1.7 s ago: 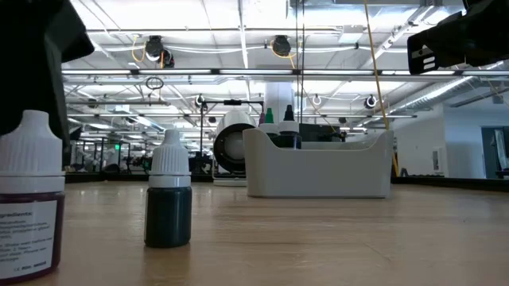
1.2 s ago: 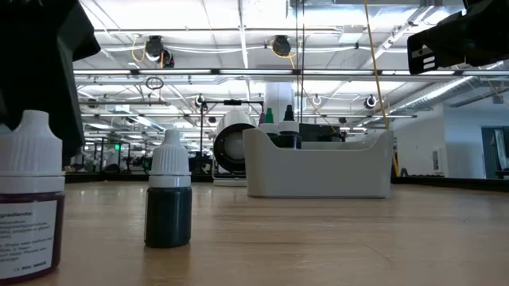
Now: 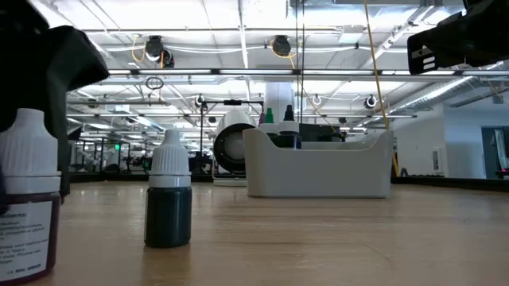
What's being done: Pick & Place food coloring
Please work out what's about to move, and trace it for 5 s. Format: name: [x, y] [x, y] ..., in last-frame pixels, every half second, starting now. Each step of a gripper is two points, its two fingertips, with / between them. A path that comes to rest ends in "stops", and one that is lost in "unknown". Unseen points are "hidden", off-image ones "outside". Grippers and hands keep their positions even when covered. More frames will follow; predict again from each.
red food coloring bottle: [21, 200] [21, 200] [94, 68] [242, 1] [321, 43] [329, 113] hidden hidden hidden hidden hidden
robot's left gripper: [57, 203]/outside [64, 194]/outside outside outside [314, 63]/[316, 61] [338, 128]/[340, 129] [334, 155]/[335, 156] [336, 159]/[338, 159] [344, 129]/[347, 129] outside outside
robot's right gripper: [424, 37]/[424, 37] [424, 37]/[424, 37] [424, 37]/[424, 37] [428, 55]/[428, 55] [431, 33]/[431, 33] [436, 10]/[436, 10] [435, 2]/[435, 2] outside [435, 1]/[435, 1] [437, 8]/[437, 8] [436, 7]/[436, 7]

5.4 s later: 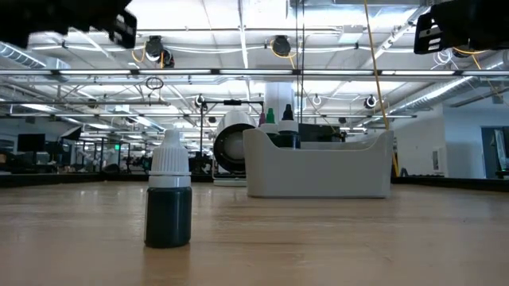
dark teal food coloring bottle: [169, 191] [169, 191] [169, 191] [169, 191] [169, 191] [169, 191] [169, 191] [171, 191] [167, 190] [169, 167] [237, 64]
robot's left gripper: outside [123, 44]/[123, 44] [109, 35]/[109, 35] [114, 84]/[109, 82] [114, 90]/[108, 88] [117, 75]/[112, 74] stops
robot's right gripper: [436, 9]/[436, 9] [428, 23]/[428, 23] [427, 27]/[427, 27] [392, 47]/[392, 47] [313, 7]/[313, 7] [162, 18]/[156, 32] [135, 150]/[132, 146] [153, 182]/[147, 174] [153, 184]/[150, 179] [136, 163]/[136, 162] [158, 67]/[157, 72]

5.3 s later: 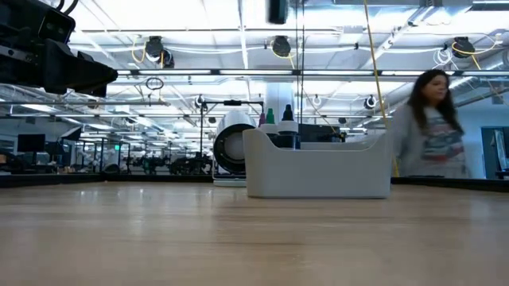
dark teal food coloring bottle: [278, 2] [317, 92] [334, 134] [337, 144] [340, 154] [340, 156] [340, 157] hidden hidden hidden hidden
robot's left gripper: [117, 75]/[112, 73] [118, 75]/[112, 73] [117, 75]/[112, 73] [117, 76]/[112, 74] [117, 75]/[112, 72] [117, 75]/[112, 72] [117, 75]/[112, 72] [117, 75]/[112, 73] [117, 75]/[112, 73] [117, 75]/[112, 73] [126, 90]/[126, 90]
robot's right gripper: outside [329, 97]/[328, 97] [330, 127]/[330, 127] [340, 145]/[340, 145] [340, 149]/[341, 148] [340, 150]/[341, 150] [341, 151]/[342, 151] [341, 152]/[341, 152] [342, 153]/[342, 153] [334, 128]/[334, 129] [368, 79]/[367, 80]

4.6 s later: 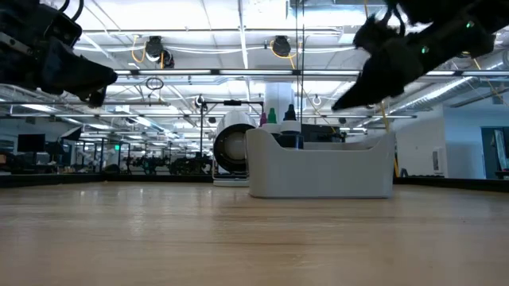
robot's left gripper: [117, 77]/[112, 73] [133, 97]/[133, 97] [188, 125]/[188, 125] [235, 178]/[236, 177] [242, 174]/[243, 174] [245, 173]/[245, 173] [252, 169]/[252, 169] [246, 179]/[246, 179] [225, 127]/[225, 127] [163, 42]/[163, 41] [156, 51]/[156, 51]
robot's right gripper: [334, 112]/[334, 114] [383, 87]/[383, 87] [417, 144]/[417, 144] [405, 173]/[405, 173] [392, 182]/[392, 182] [387, 186]/[387, 186] [389, 189]/[389, 189] [391, 193]/[391, 193] [405, 161]/[405, 161] [414, 75]/[414, 75] [418, 63]/[418, 63]

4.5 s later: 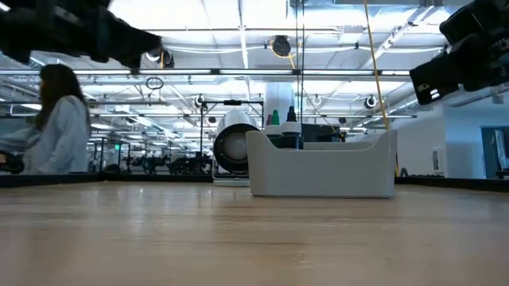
robot's left gripper: [163, 42]/[163, 41] [156, 51]/[156, 51] [137, 60]/[137, 59] [121, 62]/[121, 62] [120, 66]/[119, 66] [125, 69]/[124, 68] stops
robot's right gripper: [414, 75]/[414, 75] [418, 63]/[418, 63] [419, 69]/[419, 69] [422, 72]/[422, 72] [415, 83]/[415, 83] [414, 77]/[414, 77] stops

